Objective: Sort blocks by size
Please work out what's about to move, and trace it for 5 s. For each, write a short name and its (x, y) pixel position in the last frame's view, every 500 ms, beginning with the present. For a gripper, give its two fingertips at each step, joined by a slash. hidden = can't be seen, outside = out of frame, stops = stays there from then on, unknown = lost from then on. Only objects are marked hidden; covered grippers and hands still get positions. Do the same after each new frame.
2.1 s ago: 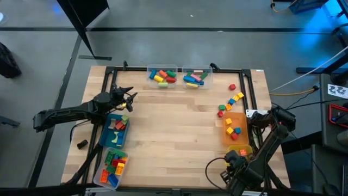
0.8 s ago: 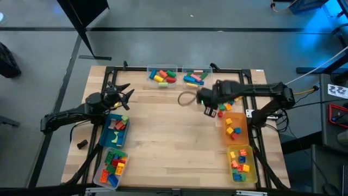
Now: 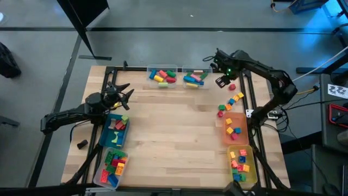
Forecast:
red wooden cube: (232, 87) (232, 87) (232, 87) (232, 87) (233, 89) (233, 90) (234, 92) (233, 99) (229, 107) (230, 111) (230, 118)
robot's right gripper: (227, 82)/(232, 79) (231, 87)/(235, 85) (230, 87)/(235, 85) (229, 87)/(236, 84) (229, 89)/(236, 87) (230, 89)/(234, 87) (232, 93)/(236, 92) (232, 101)/(236, 100) (226, 108)/(230, 107) (228, 113)/(232, 110) (229, 121)/(232, 116)

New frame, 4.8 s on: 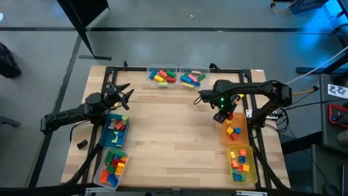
robot's right gripper: (228, 118)/(231, 114) (230, 123)/(232, 118) (229, 122)/(232, 117) (218, 114)/(224, 110) (216, 104)/(222, 101) (215, 103)/(221, 100) (220, 105)/(226, 103) (219, 108)/(225, 107) (219, 107)/(224, 106) (215, 107)/(219, 106) (215, 107)/(215, 107)

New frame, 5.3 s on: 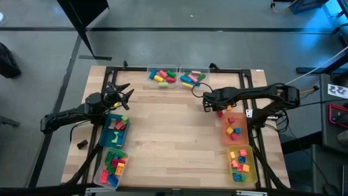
red wooden cube: (231, 120) (231, 120) (231, 120) (231, 120) (231, 120) (237, 122) stops
green wooden cube: hidden hidden hidden hidden (225, 110) (227, 121) (228, 124) stops
robot's right gripper: (216, 107)/(218, 107) (215, 108)/(222, 107) (215, 109)/(222, 108) (216, 110)/(220, 110) (219, 108)/(224, 107) (227, 117)/(234, 116) (216, 111)/(222, 110) (215, 113)/(221, 111) (215, 112)/(222, 109) (215, 113)/(224, 109) (217, 114)/(226, 111)

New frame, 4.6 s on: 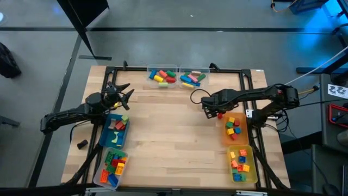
small red toy brick: (220, 115) (219, 116) (219, 116) hidden hidden hidden (207, 119) hidden hidden hidden hidden
robot's right gripper: (215, 113)/(224, 109) (217, 115)/(225, 111) (216, 117)/(224, 113) (216, 116)/(221, 114) (215, 116)/(219, 114) (214, 114)/(214, 114) (207, 116)/(211, 114) (203, 119)/(211, 116) (203, 121)/(210, 118) (204, 120)/(210, 117) (203, 121)/(207, 119)

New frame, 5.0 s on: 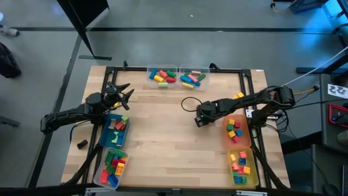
small red toy brick: hidden (208, 125) (215, 134) (230, 151) (238, 161) (240, 163) stops
robot's right gripper: (203, 121)/(207, 119) (204, 124)/(209, 121) (210, 136)/(215, 134) (224, 153)/(229, 149) (234, 157)/(239, 152) (227, 125)/(234, 124) (233, 102)/(239, 104) (232, 98)/(238, 101) (231, 99)/(236, 102) (231, 99)/(236, 101) (229, 99)/(238, 104)

